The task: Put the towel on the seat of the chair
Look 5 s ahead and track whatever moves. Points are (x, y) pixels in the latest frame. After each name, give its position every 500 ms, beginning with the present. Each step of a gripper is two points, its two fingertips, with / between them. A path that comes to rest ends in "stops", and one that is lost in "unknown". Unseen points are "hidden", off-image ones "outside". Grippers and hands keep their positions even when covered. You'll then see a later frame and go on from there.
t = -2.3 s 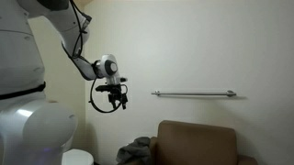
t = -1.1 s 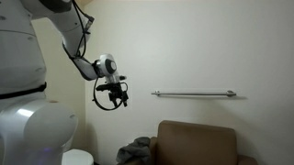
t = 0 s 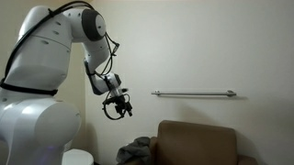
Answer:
gray towel: (136, 150) (136, 150) (135, 150) (135, 151) (134, 151) (133, 152) (133, 152) (134, 152) (136, 150) (138, 148) (144, 148)
gripper: (131, 116)/(124, 117) (132, 118)/(125, 119) (137, 129)/(129, 129) (138, 140)/(130, 138) (133, 147)/(126, 144) (131, 150)/(127, 147) (131, 151)/(130, 150) (132, 149)/(131, 148) (133, 141)/(132, 140) (137, 138)/(137, 138) (144, 139)/(143, 138)

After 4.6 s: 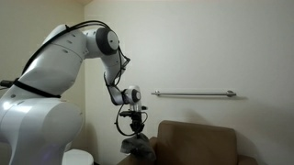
gray towel: (138, 147) (145, 149) (150, 155) (157, 160) (170, 162) hidden hidden hidden hidden hidden hidden
gripper: (139, 138)/(138, 138) (145, 139)/(144, 139) (153, 144)/(152, 144) (158, 151)/(157, 151) (177, 158)/(175, 158) outside outside outside outside outside outside

